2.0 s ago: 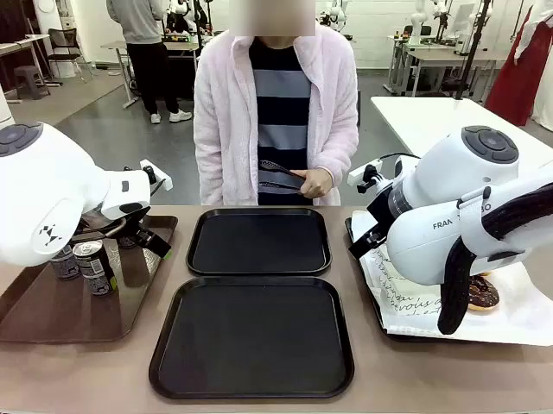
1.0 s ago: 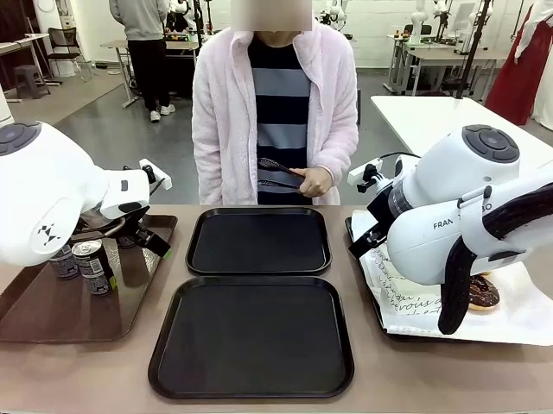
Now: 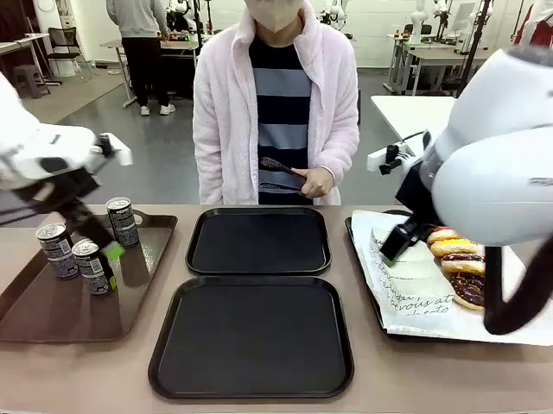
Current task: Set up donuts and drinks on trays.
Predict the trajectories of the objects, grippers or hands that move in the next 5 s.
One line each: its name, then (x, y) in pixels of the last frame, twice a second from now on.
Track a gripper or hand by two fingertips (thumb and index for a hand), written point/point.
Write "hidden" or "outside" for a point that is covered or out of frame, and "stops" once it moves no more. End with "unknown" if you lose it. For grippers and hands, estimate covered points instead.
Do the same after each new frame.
red frosted donut: (442, 235) (442, 235) (442, 235) (442, 235) (442, 235) (442, 235) (442, 235) (442, 234) (440, 230) (439, 201) (421, 171)
white paper donut box: (398, 241) (398, 241) (398, 241) (398, 241) (398, 241) (398, 241) (398, 241) (398, 241) (398, 241) (398, 241) (386, 239)
metal tongs: (289, 178) (290, 179) (290, 177) (290, 176) (290, 176) (322, 180) (401, 189) (464, 198) (459, 202) (441, 191) (412, 177)
hand on the left: outside outside outside outside outside outside outside outside (245, 174)/(240, 183) (314, 196)/(312, 208) (360, 211)/(363, 227)
hand on the right: (292, 169)/(302, 191) (293, 170)/(303, 191) (293, 169)/(303, 190) (292, 169)/(303, 189) (292, 168)/(302, 189) (322, 172)/(334, 190) (397, 180)/(414, 192) (457, 188)/(477, 195) (456, 192)/(472, 202) (434, 186)/(448, 196) (399, 175)/(410, 187)
robot's left gripper: (123, 254)/(101, 232) (71, 257)/(52, 231) (51, 225)/(38, 227) outside/(6, 202) outside outside outside outside outside outside (17, 160)/outside
robot's right gripper: (416, 238)/(384, 260) (452, 256)/(419, 284) (466, 244)/(437, 246) (551, 265)/outside outside outside outside stops

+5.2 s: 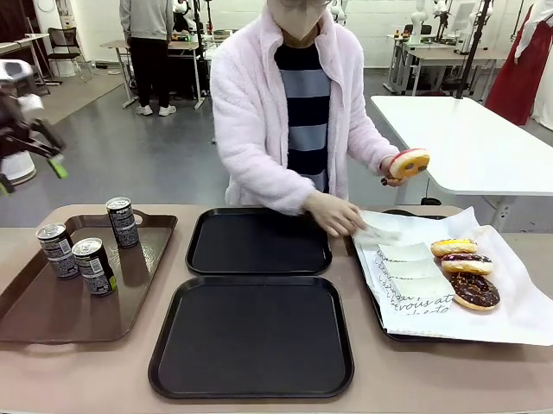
red frosted donut: (410, 164) (347, 174) (284, 185) (275, 247) (299, 336) (300, 347) stops
white paper donut box: (378, 237) (329, 222) (280, 207) (277, 260) (301, 346) (302, 354) stops
white paper donut box: (405, 260) (405, 260) (405, 260) (405, 260) (405, 260) (405, 260) (405, 260) (405, 260) (405, 260) (384, 245) (344, 225)
metal tongs: (401, 173) (358, 173) (315, 172) (317, 172) (343, 173) (335, 178) (324, 183) (327, 184) (351, 180) (391, 180) (425, 187)
hand on the left: (360, 212)/(365, 228) (311, 200)/(314, 215) (262, 188)/(263, 202) (257, 241)/(255, 258) (278, 325)/(272, 353) (254, 229)/(252, 243) (239, 181)/(238, 189) (243, 176)/(243, 184) (316, 201)/(319, 210) (353, 217)/(356, 232) (327, 212)/(329, 232)
hand on the right: (385, 172)/(394, 185) (358, 171)/(360, 185) (330, 170)/(326, 185) (324, 171)/(322, 186) (330, 171)/(334, 188) (322, 172)/(323, 191) (313, 175)/(314, 194) (319, 176)/(319, 195) (341, 174)/(345, 190) (377, 173)/(388, 188) (414, 177)/(429, 189)
robot's left gripper: (55, 174)/(8, 192) (92, 215)/(45, 216) (91, 221)/(43, 221) (91, 220)/(43, 220) (96, 221)/(48, 220) (101, 229)/(53, 226) (104, 240)/(58, 237) (107, 245)/(61, 243) (107, 257)/(71, 256) (94, 265)/(85, 265) (100, 253)/(71, 252)

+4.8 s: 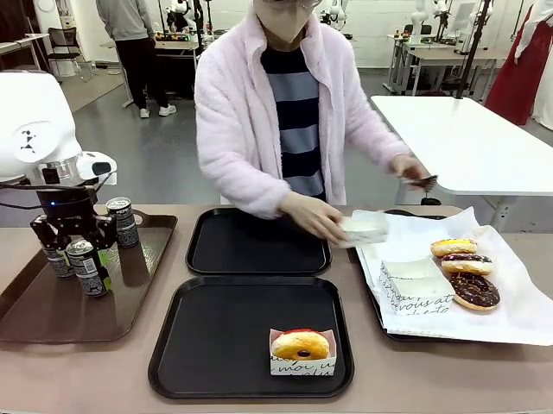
black soda can: (89, 267) (85, 257) (80, 246) (124, 244) (180, 245) (204, 268) (171, 283) (139, 296) (175, 287) (191, 289) (190, 288)
yellow frosted donut: (454, 249) (444, 241) (435, 234) (378, 223) (309, 212) (299, 248) (298, 276) (295, 295) stops
white paper donut box: (362, 229) (318, 218) (274, 206) (271, 210) (278, 218) (300, 267) (300, 290) (296, 304) stops
metal tongs: (419, 182) (434, 195) (449, 207) (406, 193) (349, 171) (338, 165) (332, 166) (325, 168) (313, 169) (319, 169) (369, 180)
hand on the left: (345, 218)/(347, 238) (301, 203)/(302, 223) (257, 188)/(257, 208) (253, 193)/(253, 211) (259, 202)/(260, 219) (277, 248)/(279, 270) (263, 219)/(262, 236) (243, 171)/(240, 180) (236, 156)/(233, 164) (238, 157)/(237, 164) (256, 161)/(255, 168)
hand on the right: (404, 174)/(418, 187) (429, 181)/(444, 192) (455, 188)/(470, 197) (416, 182)/(424, 194) (360, 173)/(361, 188) (338, 169)/(338, 184) (332, 170)/(331, 186) (325, 172)/(323, 189) (314, 172)/(310, 189) (320, 171)/(318, 188) (367, 176)/(375, 193)
robot's left gripper: (101, 263)/(74, 262) (92, 237)/(59, 235) (93, 240)/(60, 238) (135, 232)/(104, 230) (189, 234)/(162, 231) (220, 263)/(197, 257) (124, 315)/(102, 297) (132, 306)/(109, 290) (193, 285)/(170, 274) (204, 289)/(182, 279) (207, 287)/(177, 274)

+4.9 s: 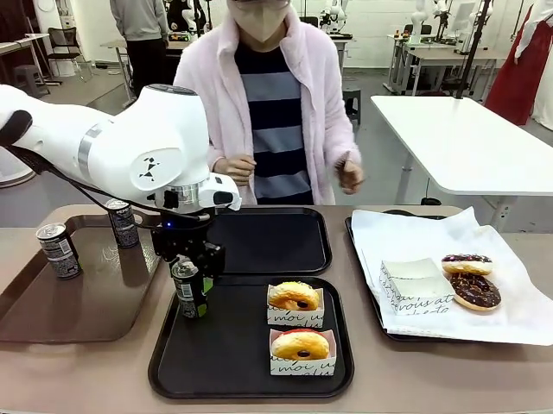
dark frosted donut with white sprinkles: (467, 265) (467, 265) (461, 263) (454, 233) (415, 184) (383, 161) (294, 167) (261, 185) (270, 206) (285, 226) (296, 243)
white paper donut box: (412, 277) (412, 277) (412, 277) (412, 277) (412, 277) (346, 232) (272, 204) (257, 201) (269, 216) (283, 236) (295, 251)
metal tongs: (346, 173) (461, 205) (491, 226) (472, 217) (411, 188) (381, 174) (319, 172) (298, 179) (307, 177) (321, 172) (326, 170)
hand on the left: (254, 161)/(253, 168) (266, 161)/(264, 167) (269, 163)/(267, 170) (296, 186)/(293, 194) (377, 243)/(369, 254) (332, 215)/(330, 230) (257, 187)/(260, 204) (243, 182)/(246, 199) (247, 175)/(249, 189) (253, 166)/(252, 176) (251, 160)/(248, 167)
hand on the right: (343, 172)/(348, 190) (462, 191)/(483, 207) (495, 209)/(514, 224) (474, 203)/(489, 215) (402, 181)/(409, 195) (377, 177)/(381, 189) (335, 171)/(332, 182) (314, 171)/(311, 184) (316, 172)/(313, 186) (322, 172)/(318, 187) (322, 173)/(318, 189)
robot's left gripper: (206, 288)/(178, 276) (209, 279)/(172, 263) (190, 251)/(149, 235) (173, 241)/(130, 227) (57, 227)/(12, 222) (48, 227)/(2, 223) (52, 226)/(7, 223) (67, 224)/(25, 224) (79, 236)/(38, 236) (75, 247)/(44, 247) (68, 250)/(50, 249)

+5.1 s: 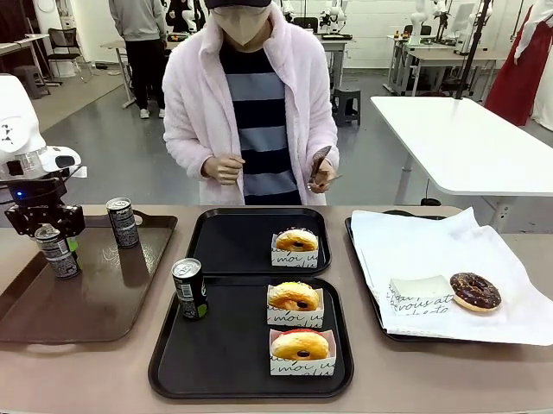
black soda can: (59, 251) (48, 229) (34, 196) (36, 204) (96, 185) (137, 187) (106, 215) (93, 231) (117, 214) (132, 206) (134, 207)
chocolate donut with colourful sprinkles: (475, 292) (475, 292) (475, 292) (475, 292) (475, 292) (475, 292) (476, 293) (476, 295) (404, 240) (298, 169) (284, 184)
white paper donut box: (421, 296) (421, 296) (421, 296) (421, 296) (414, 276) (353, 208) (251, 190) (251, 181) (257, 187) (269, 193) (275, 200)
metal tongs: (321, 172) (310, 172) (327, 172) (367, 169) (378, 169) (384, 176) (426, 214) (456, 249) (407, 218) (332, 160) (341, 155)
hand on the left: (244, 160)/(241, 167) (239, 165)/(237, 171) (260, 167)/(258, 173) (377, 221)/(385, 238) (399, 260)/(402, 273) (333, 196)/(338, 215) (233, 175)/(239, 192) (233, 168)/(238, 184) (238, 172)/(243, 190) (250, 179)/(255, 195) (256, 188)/(260, 202)
hand on the right: (317, 174)/(313, 190) (309, 175)/(306, 190) (322, 175)/(320, 189) (353, 168)/(356, 184) (360, 168)/(365, 183) (367, 174)/(373, 190) (406, 200)/(422, 212) (430, 225)/(451, 237) (402, 199)/(412, 212) (353, 157)/(353, 172) (347, 158)/(345, 173)
robot's left gripper: (61, 251)/(57, 251) (62, 226)/(35, 225) (51, 195)/(21, 193) (53, 201)/(23, 199) (111, 183)/(85, 180) (165, 182)/(144, 179) (103, 223)/(87, 216) (104, 232)/(88, 224) (134, 212)/(115, 206) (142, 210)/(123, 204) (141, 211)/(122, 205)

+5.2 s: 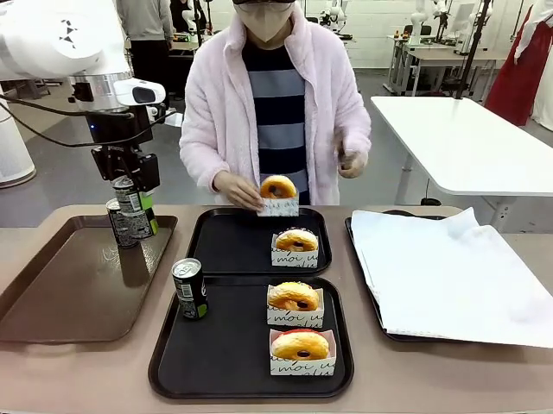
black soda can: (135, 207) (162, 194) (191, 194) (208, 210) (217, 226) (218, 232) stops
chocolate donut with colourful sprinkles: (278, 191) (291, 220) stops
white paper donut box: (277, 203) (291, 228) stops
metal tongs: (344, 153) (356, 158) (341, 159) (332, 161) (330, 161) (337, 164) (342, 169) (344, 172) (343, 173) (341, 172) (339, 172)
hand on the left: (258, 191)/(263, 205) (273, 216)/(277, 230) (247, 187)/(246, 195) (235, 181)/(232, 188) (235, 183)/(233, 190) (247, 185)/(245, 191) (255, 185)/(254, 191) (257, 184)/(256, 191) (256, 185)/(256, 192) stops
hand on the right: (345, 159)/(341, 174) (340, 156)/(336, 172) (323, 160)/(320, 175) (314, 162)/(310, 177) (313, 162)/(309, 177) (320, 164)/(316, 180) (326, 167)/(322, 183) (328, 170)/(324, 185) (328, 170)/(325, 185) (326, 169)/(323, 185) (324, 169)/(321, 185)
robot's left gripper: (146, 209)/(127, 203) (173, 194)/(156, 189) (202, 193)/(186, 189) (217, 212)/(202, 207) (227, 230)/(211, 223) (229, 236)/(211, 224) (231, 230)/(207, 216) (221, 201)/(196, 188) (187, 218)/(161, 205) (184, 222)/(157, 209) (131, 252)/(99, 238)

